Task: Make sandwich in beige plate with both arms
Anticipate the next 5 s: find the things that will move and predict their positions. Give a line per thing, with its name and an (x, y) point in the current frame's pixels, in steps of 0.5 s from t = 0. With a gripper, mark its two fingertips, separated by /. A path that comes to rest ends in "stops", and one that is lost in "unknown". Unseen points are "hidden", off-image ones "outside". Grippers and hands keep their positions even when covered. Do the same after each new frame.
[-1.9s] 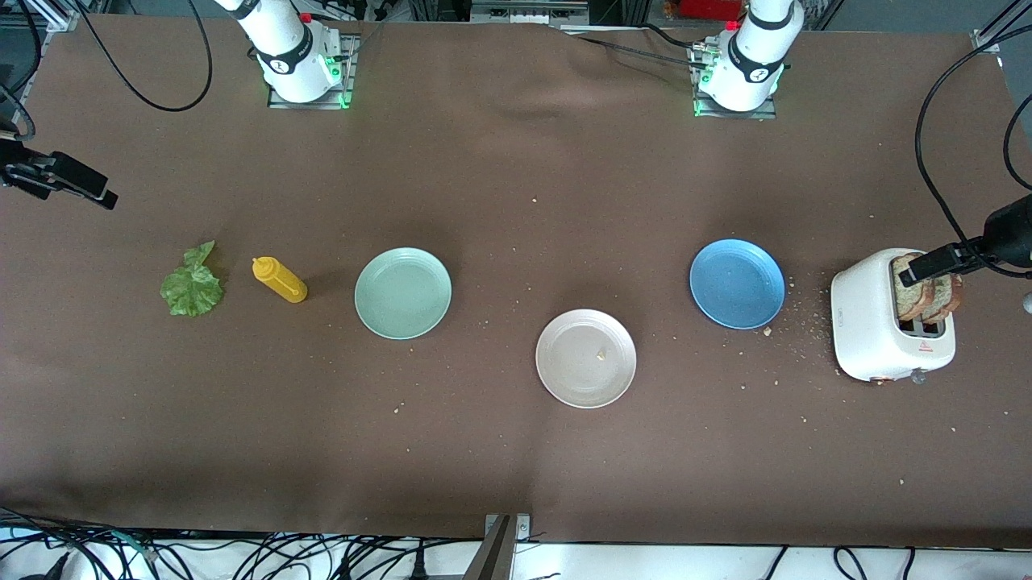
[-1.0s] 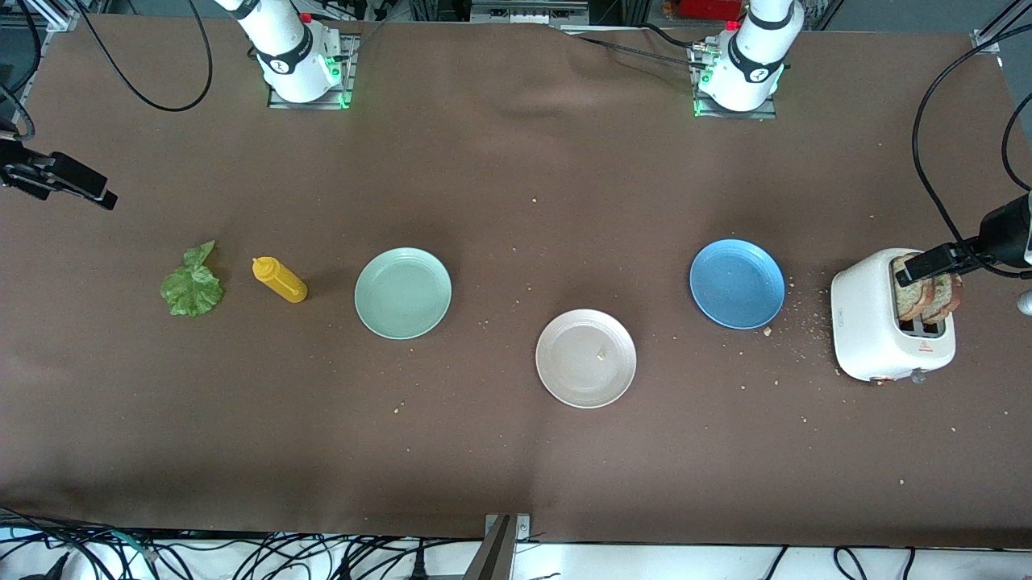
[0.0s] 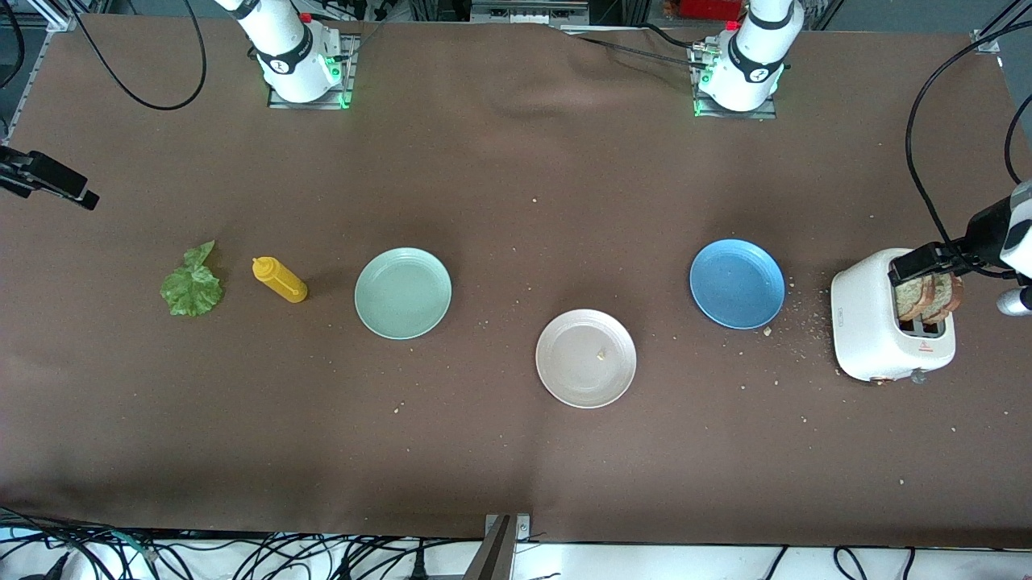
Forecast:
robot's left gripper: (892, 280)/(950, 270) (899, 282)/(956, 271) (899, 282)/(956, 272) (896, 282)/(953, 272) (896, 282)/(953, 272) (896, 282)/(953, 272) (896, 282)/(953, 272) (897, 282)/(955, 272) (938, 281)/(994, 274) (919, 288)/(973, 283) (910, 291)/(962, 286)

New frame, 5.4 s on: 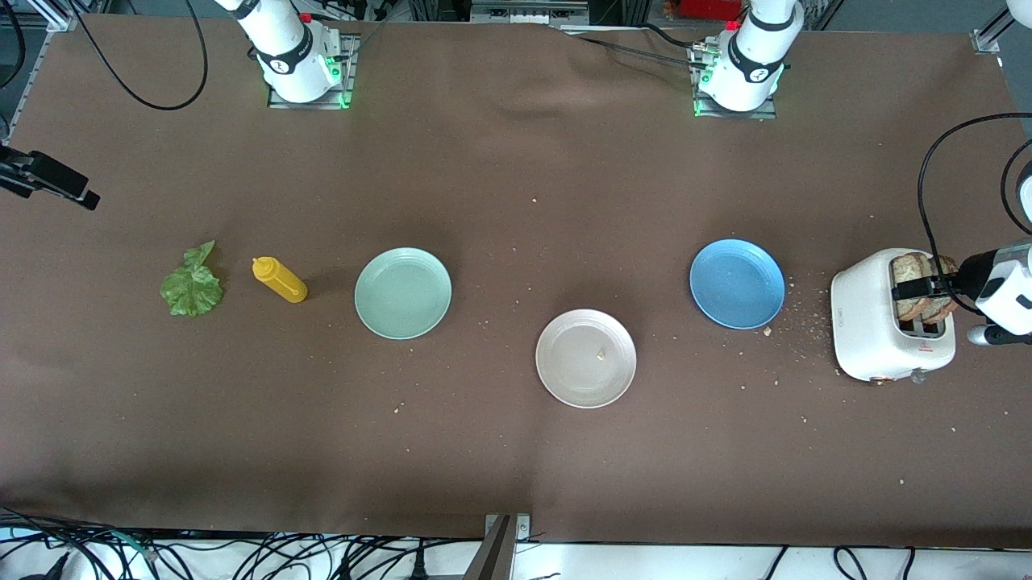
bread slice: (909, 288) (909, 288) (909, 288) (902, 280) (893, 271) (853, 269) (760, 289) (671, 308) (603, 322) (565, 327) (562, 328)
robot's left gripper: (896, 295)/(945, 290) (902, 294)/(930, 292) (910, 292)/(917, 291) (925, 280)/(931, 279) (941, 259)/(945, 259) (886, 268)/(888, 267) (783, 291)/(784, 291) (687, 314)/(688, 314) (619, 327)/(621, 327) (577, 328)/(579, 328) (579, 333)/(589, 332)
robot's right gripper: (33, 192)/(93, 203) (33, 192)/(93, 203) (33, 192)/(94, 204) (35, 192)/(95, 204) (36, 193)/(97, 204) (56, 199)/(117, 206) (131, 232)/(184, 216) (182, 283)/(215, 248) (196, 280)/(218, 234) stops

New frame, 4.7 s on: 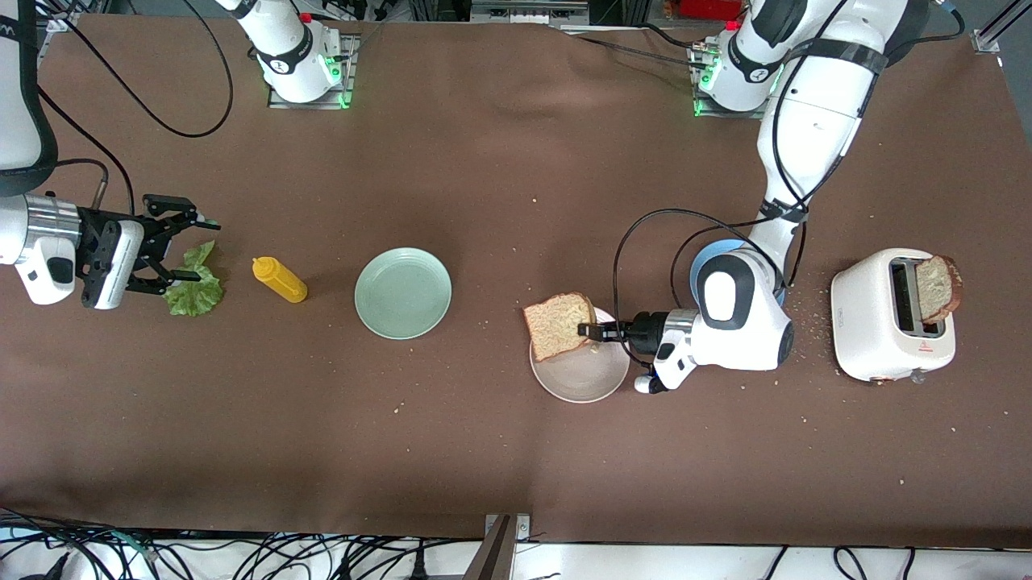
yellow mustard bottle: (281, 279) (281, 279) (281, 279) (281, 279) (283, 281) (292, 288) (302, 295) (329, 304) (401, 310) (463, 296) (466, 289)
robot's left gripper: (577, 329)/(579, 329) (592, 340)/(612, 337) (638, 359)/(663, 353) (756, 347)/(791, 340) (839, 308)/(888, 298) (897, 280)/(950, 266) (914, 279)/(970, 262) (928, 277)/(983, 259) stops
robot's right gripper: (199, 275)/(217, 228) (201, 280)/(209, 229) (216, 289)/(215, 241) (247, 296)/(246, 253) (277, 297)/(274, 255) (288, 287)/(287, 269) (289, 287)/(288, 284) (340, 307)/(339, 304) (396, 314)/(396, 311) (469, 292)/(470, 290) (470, 294)/(471, 292)

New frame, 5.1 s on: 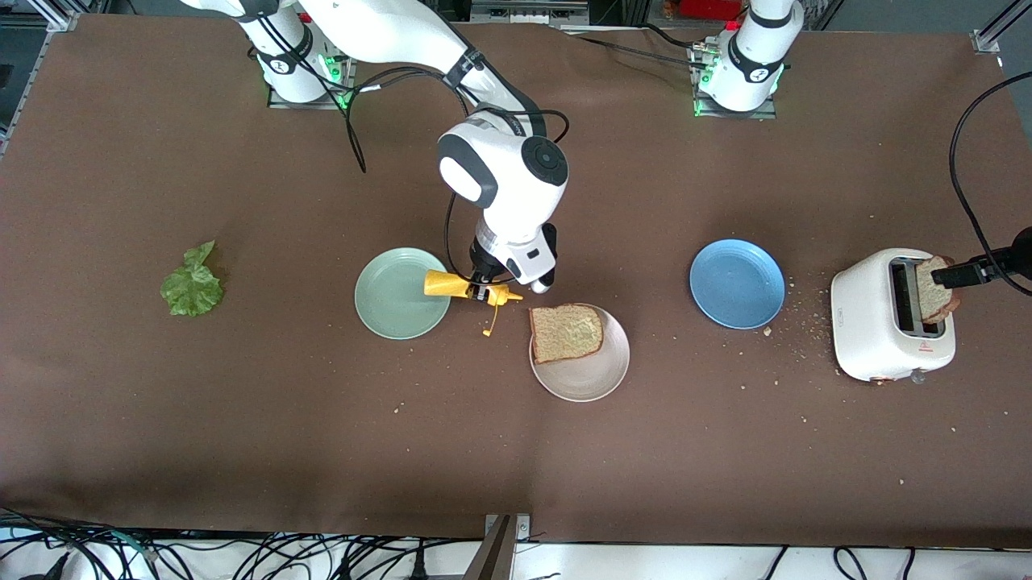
yellow mustard bottle: (466, 288) (478, 292) (490, 296) (472, 298) (466, 297) (476, 295) (451, 292) (382, 275) (361, 275) (341, 275) (324, 275)
robot's right gripper: (468, 296)/(469, 294) (477, 307)/(476, 305) (495, 305)/(494, 304) (478, 309)/(479, 307) (469, 302)/(471, 300) (483, 293)/(484, 291) (457, 293)/(458, 291) (394, 274)/(393, 271) (355, 264)/(354, 261) (329, 272)/(328, 270) (332, 273)/(331, 271)

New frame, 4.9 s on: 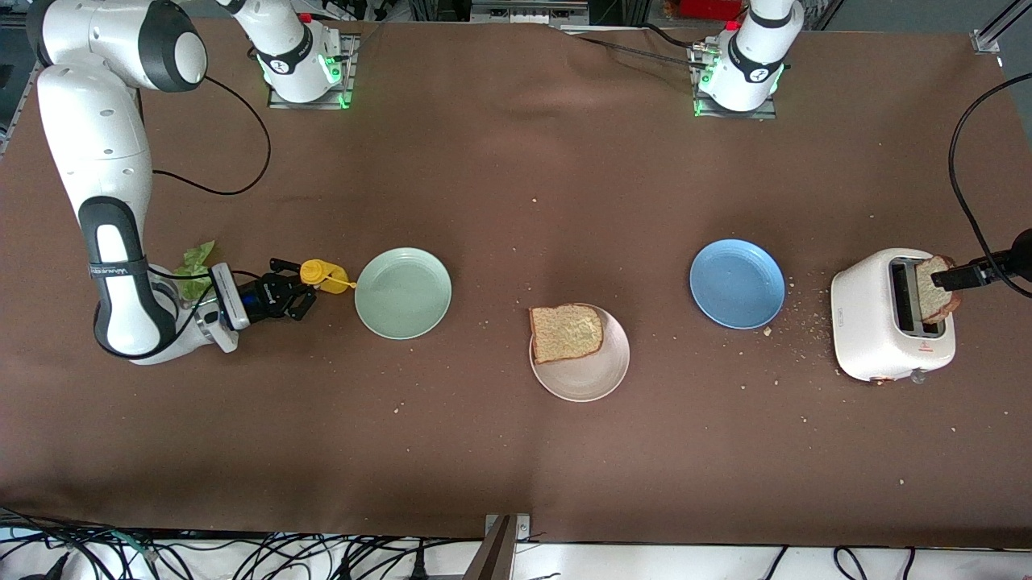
robot's right gripper: (330, 273)/(329, 271) (331, 285)/(324, 266) (277, 315)/(262, 271) (218, 322)/(214, 277) (197, 320)/(211, 284) (171, 305)/(200, 276) (173, 298)/(208, 275) (191, 289)/(202, 282) (195, 288)/(199, 285) (198, 301)/(202, 298) (305, 292)/(308, 288)

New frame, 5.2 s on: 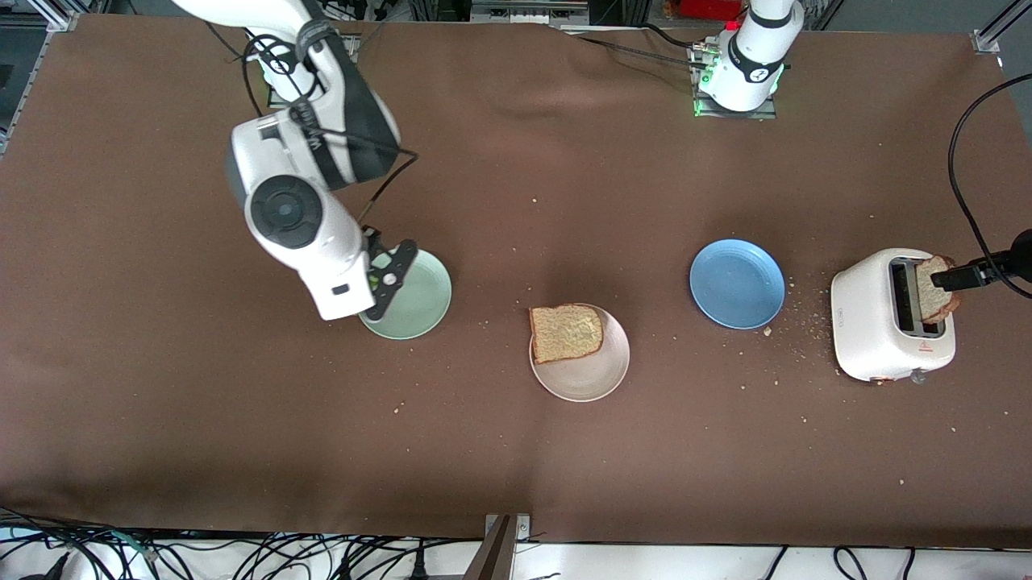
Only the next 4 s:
green lettuce leaf: hidden hidden (550, 304) (564, 319) (576, 343) stops
robot's right gripper: (359, 279)/(362, 275) (502, 255)/(504, 251) (563, 294)/(564, 290) (580, 313)/(581, 309) (581, 325)/(587, 307) (574, 327)/(588, 288) (511, 314)/(531, 269) (417, 279)/(451, 235) (363, 232)/(415, 207)

